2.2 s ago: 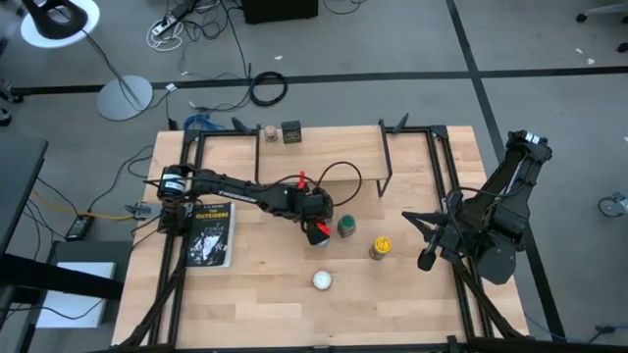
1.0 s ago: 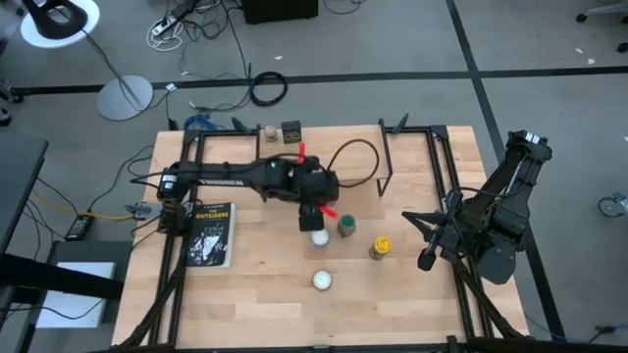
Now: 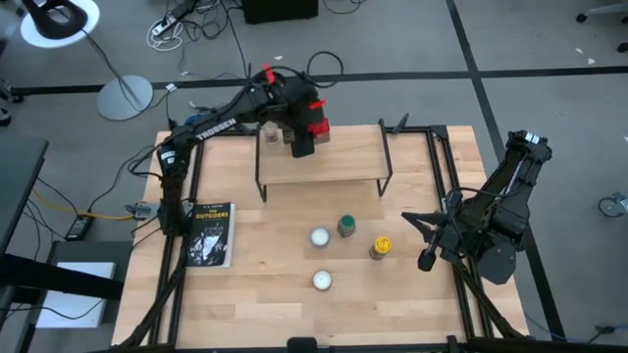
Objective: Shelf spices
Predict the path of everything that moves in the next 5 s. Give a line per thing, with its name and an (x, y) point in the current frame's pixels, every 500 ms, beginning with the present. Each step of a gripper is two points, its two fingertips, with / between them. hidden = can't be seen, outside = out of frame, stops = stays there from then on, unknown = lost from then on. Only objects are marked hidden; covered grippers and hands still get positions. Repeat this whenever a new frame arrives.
robot's left gripper: (313, 123)/(315, 137) (316, 122)/(318, 134) (316, 120)/(318, 132) (315, 119)/(318, 133) (315, 118)/(318, 134) (317, 118)/(320, 133) (324, 107)/(327, 123) (307, 121)/(309, 129) (303, 132)/(303, 132) (308, 129)/(308, 129) (309, 123)/(309, 123)

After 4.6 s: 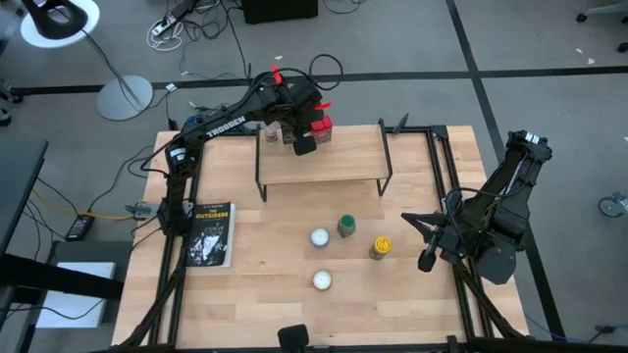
robot's left gripper: (308, 128)/(308, 128) (311, 120)/(311, 121) (318, 135)/(319, 136) (316, 135)/(316, 135) (314, 133)/(314, 133) (327, 155)/(327, 157) (344, 193)/(342, 209) (340, 218)/(338, 238) (346, 216)/(346, 236) (350, 218)/(351, 238) (340, 185)/(344, 204)
robot's right gripper: (402, 216)/(402, 216) (402, 216)/(402, 216) (402, 216)/(402, 216) (402, 216)/(402, 216) (402, 216)/(402, 216) (401, 215)/(401, 215) (395, 216)/(395, 215) (393, 221)/(394, 220) (390, 236)/(391, 229) (385, 256)/(387, 232) (394, 261)/(397, 235)

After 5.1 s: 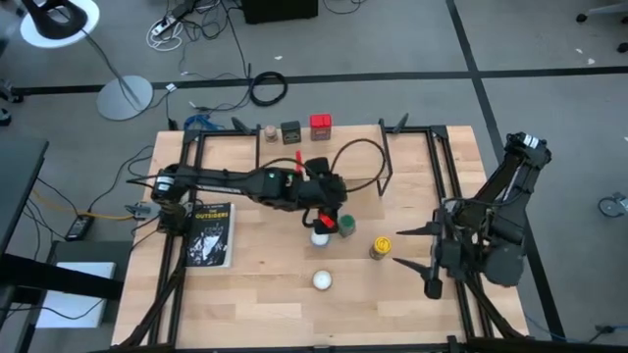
yellow-lidded spice jar: (380, 248) (380, 248) (380, 248) (380, 248) hidden (373, 251) (363, 210) (350, 158) (344, 124) stops
robot's left gripper: (338, 182)/(342, 202) (312, 155)/(319, 176) (281, 182)/(287, 198) (282, 191)/(288, 207) stops
robot's right gripper: (393, 259)/(396, 234) (383, 252)/(387, 232) (382, 258)/(385, 237) (379, 257)/(382, 237) (380, 259)/(383, 239) (376, 258)/(378, 244) (355, 223)/(358, 206) (344, 145)/(350, 131) (345, 126)/(352, 114) stops

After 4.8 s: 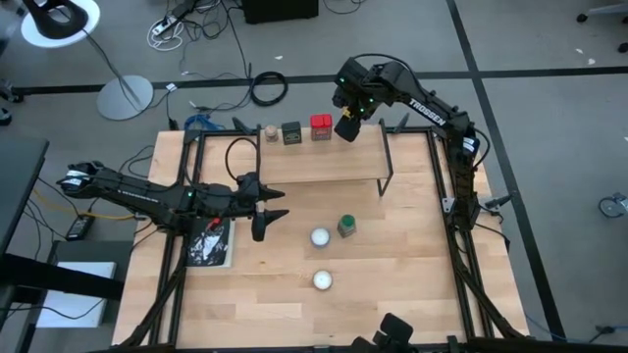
robot's right gripper: (344, 127)/(351, 116) (348, 126)/(355, 115) (347, 126)/(354, 115) (343, 128)/(350, 118) (341, 129)/(348, 119) (340, 133)/(348, 120) (339, 130)/(347, 116) (341, 128)/(349, 113) (345, 127)/(354, 113) (344, 128)/(352, 113) (336, 172)/(339, 154)

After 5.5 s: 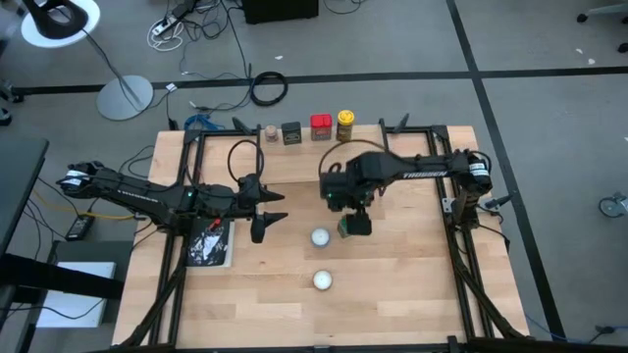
green-lidded spice jar: (346, 227) (346, 227) (346, 227) (347, 226) (348, 202) (348, 163) (343, 141) (330, 146) (341, 147) (362, 145) (371, 139)
robot's right gripper: (352, 219)/(352, 201) (349, 232)/(348, 215) (346, 231)/(346, 214) (347, 229)/(347, 217) (343, 221)/(343, 208) (342, 168)/(347, 156) (351, 136)/(358, 127) (345, 155)/(350, 142) (338, 154)/(342, 140) (362, 151)/(368, 137) (375, 145)/(380, 133)

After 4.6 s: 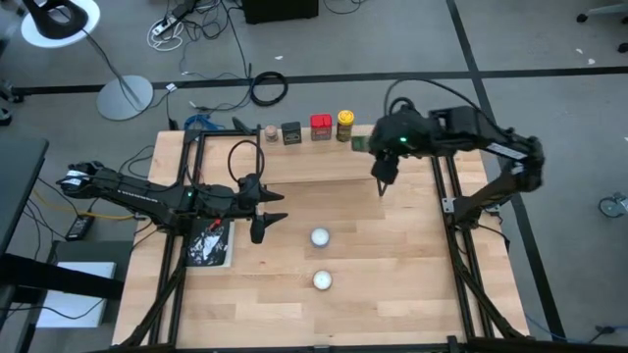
green-lidded spice jar: (366, 144) (372, 138) (368, 126) (370, 123) (371, 123) (373, 126) stops
robot's right gripper: (368, 151)/(374, 137) (374, 141)/(380, 130) (369, 125)/(375, 116) (371, 121)/(377, 113) (372, 120)/(379, 112) (373, 125)/(380, 116) (372, 123)/(379, 114) (371, 126)/(378, 117) (368, 130)/(375, 118) (365, 125)/(373, 113) (364, 110)/(371, 96)

